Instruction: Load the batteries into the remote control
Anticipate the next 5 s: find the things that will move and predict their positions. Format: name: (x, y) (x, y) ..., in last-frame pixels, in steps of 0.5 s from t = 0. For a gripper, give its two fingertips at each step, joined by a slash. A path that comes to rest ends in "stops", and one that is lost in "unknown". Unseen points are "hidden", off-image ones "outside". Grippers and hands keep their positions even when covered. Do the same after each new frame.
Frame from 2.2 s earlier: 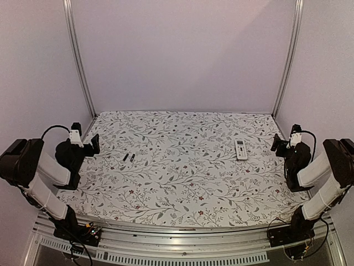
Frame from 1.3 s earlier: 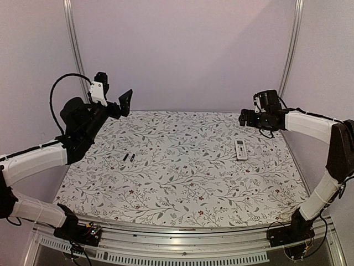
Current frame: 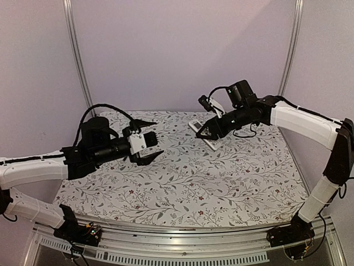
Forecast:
white remote control: (205, 135) (197, 149) (195, 161) (195, 161) (191, 157) (181, 134) (185, 138) (185, 131) (183, 120) (179, 117) (176, 118)
battery compartment cover: hidden hidden hidden hidden hidden (189, 131) (193, 135) (191, 127) (188, 115) (184, 111) (182, 113)
robot's left gripper: (155, 124)/(163, 151) (179, 140)/(176, 162) (182, 144)/(180, 152) (182, 149)/(181, 153) (180, 153)/(180, 158) (172, 145)/(174, 151) (177, 152)/(178, 157) (177, 151)/(179, 165) (154, 112)/(172, 141) (166, 115)/(180, 139) (163, 114)/(176, 133)
robot's right gripper: (198, 136)/(204, 132) (192, 154)/(197, 147) (186, 163)/(191, 154) (187, 165)/(192, 154) (190, 149)/(198, 127) (205, 143)/(210, 115) (195, 147)/(195, 129) (192, 143)/(192, 137) (188, 120)/(190, 117) (183, 116)/(185, 116) (180, 118)/(182, 117)

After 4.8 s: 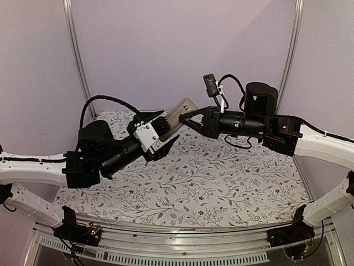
white remote control: (176, 119) (176, 119) (175, 128) (171, 150) (166, 161) (166, 152) (166, 144) (167, 133) (169, 121) (171, 114) (173, 113)
battery compartment cover: (182, 113) (182, 113) (181, 125) (179, 150) (175, 162) (175, 155) (174, 147) (175, 138) (177, 127) (178, 122) (180, 121)
robot's left gripper: (163, 113)/(178, 136) (164, 116)/(175, 132) (164, 125)/(171, 140) (162, 146)/(163, 162) (159, 153)/(159, 168) (158, 149)/(159, 164) (145, 119)/(156, 152) (140, 98)/(151, 118) (157, 104)/(158, 114) (160, 104)/(160, 108) (167, 101)/(169, 105)
robot's right gripper: (180, 118)/(182, 118) (180, 118)/(181, 117) (177, 130)/(187, 119) (189, 134)/(197, 121) (180, 154)/(183, 148) (178, 158)/(179, 156) (177, 151)/(178, 149) (184, 130)/(184, 126) (185, 122)/(185, 118) (185, 127)/(185, 123) (189, 130)/(193, 112)

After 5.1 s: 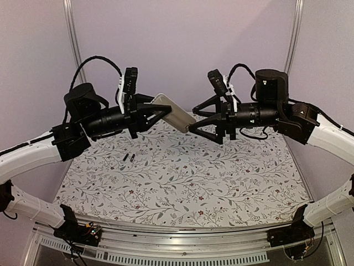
white remote control: (173, 113) (178, 133) (174, 134) (174, 126) (175, 119) (175, 111) (176, 126) (176, 137) (175, 137) (171, 130) (163, 126)
battery compartment cover: (180, 121) (183, 141) (179, 142) (178, 136) (177, 130) (176, 124) (178, 137) (180, 147) (179, 146) (175, 139) (168, 133)
robot's left gripper: (168, 103)/(170, 107) (176, 122)/(178, 127) (172, 113)/(177, 137) (166, 117)/(169, 142) (178, 133)/(177, 150) (180, 135)/(180, 148) (169, 118)/(171, 148) (169, 111)/(174, 130) (172, 118)/(174, 129) (172, 116)/(173, 119) (157, 125)/(159, 124)
robot's right gripper: (190, 129)/(193, 112) (177, 139)/(179, 131) (176, 140)/(176, 135) (176, 120)/(176, 116) (178, 112)/(178, 109) (176, 115)/(176, 111) (175, 123)/(175, 120) (176, 141)/(176, 137) (176, 143)/(176, 138) (179, 141)/(185, 118) (188, 155)/(194, 121)

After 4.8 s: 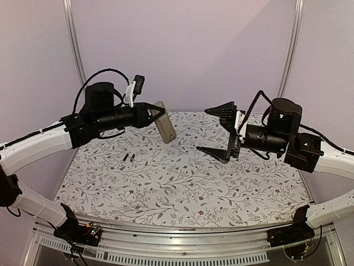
white remote control: (163, 122) (163, 134) (164, 145) (164, 149) (164, 149) (164, 149) (165, 149) (165, 149) (165, 150) (166, 161) (166, 159)
battery compartment cover: (168, 130) (167, 141) (167, 152) (167, 155) (167, 155) (167, 155) (168, 155) (169, 156) (169, 156) (171, 164) (199, 196)
robot's left gripper: (160, 111)/(163, 111) (160, 139)/(162, 138) (162, 138)/(164, 137) (163, 139)/(165, 137) (163, 139)/(165, 138) (163, 139)/(165, 137) (164, 138)/(166, 137) (164, 139)/(166, 138) (164, 139)/(165, 138) (164, 149)/(166, 147) (165, 150)/(167, 149)
robot's right gripper: (197, 147)/(205, 112) (180, 163)/(179, 138) (174, 164)/(172, 152) (174, 164)/(173, 156) (173, 162)/(171, 155) (173, 162)/(171, 154) (173, 160)/(172, 153) (174, 160)/(173, 153) (175, 158)/(174, 151) (174, 163)/(173, 156) (180, 168)/(180, 160)

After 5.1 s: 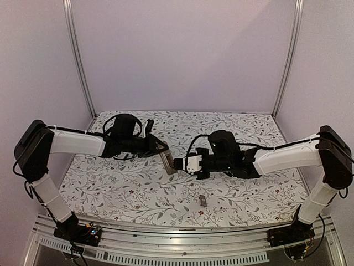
white remote control: (166, 158) (163, 152) (161, 146) (163, 146) (170, 153) (184, 169) (189, 175) stops
battery compartment cover: (203, 201) (205, 204) (207, 207) stops
small purple battery: (126, 157) (126, 157) (126, 157) (126, 157) (126, 157) (126, 157) (126, 157) (126, 157) (123, 154) (120, 151) (117, 147)
robot's left gripper: (164, 149)/(166, 148) (161, 141)/(163, 140) (157, 136)/(159, 135) (158, 135)/(160, 134) (145, 134)/(160, 130) (132, 136)/(150, 133) (130, 138)/(149, 136) (121, 143)/(140, 141) (121, 157)/(133, 156) (124, 154)/(133, 153) (110, 125)/(128, 127)
robot's right gripper: (181, 167)/(181, 160) (182, 159)/(187, 140) (158, 152)/(173, 138) (159, 152)/(168, 146) (169, 156)/(179, 150) (187, 179)/(196, 174) (186, 182)/(198, 176) (182, 175)/(198, 166) (190, 154)/(209, 146) (192, 155)/(210, 146) (192, 157)/(209, 148)

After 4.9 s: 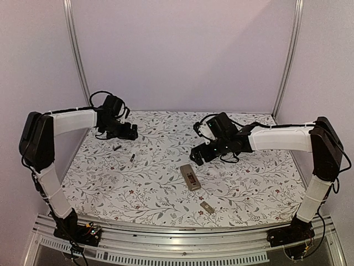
small purple battery: (117, 148) (115, 145) (114, 145) (112, 144) (122, 109) (144, 97) (158, 105) (164, 100) (170, 95) (175, 96) (179, 100)
robot's left gripper: (118, 136)/(136, 137) (104, 134)/(119, 138) (107, 141)/(117, 145) (112, 143)/(112, 143) (122, 121)/(122, 121) (144, 96)/(144, 97) (163, 126)/(163, 128) (172, 125)/(172, 127) (169, 90)/(169, 91) (176, 94)/(175, 94) (180, 101)/(180, 102)
robot's right gripper: (192, 157)/(209, 148) (193, 160)/(210, 151) (194, 158)/(211, 149) (194, 159)/(212, 150) (193, 144)/(211, 135) (195, 120)/(204, 103) (196, 132)/(196, 105) (196, 134)/(196, 105) (195, 125)/(197, 101) (198, 124)/(202, 101) (199, 123)/(203, 100)

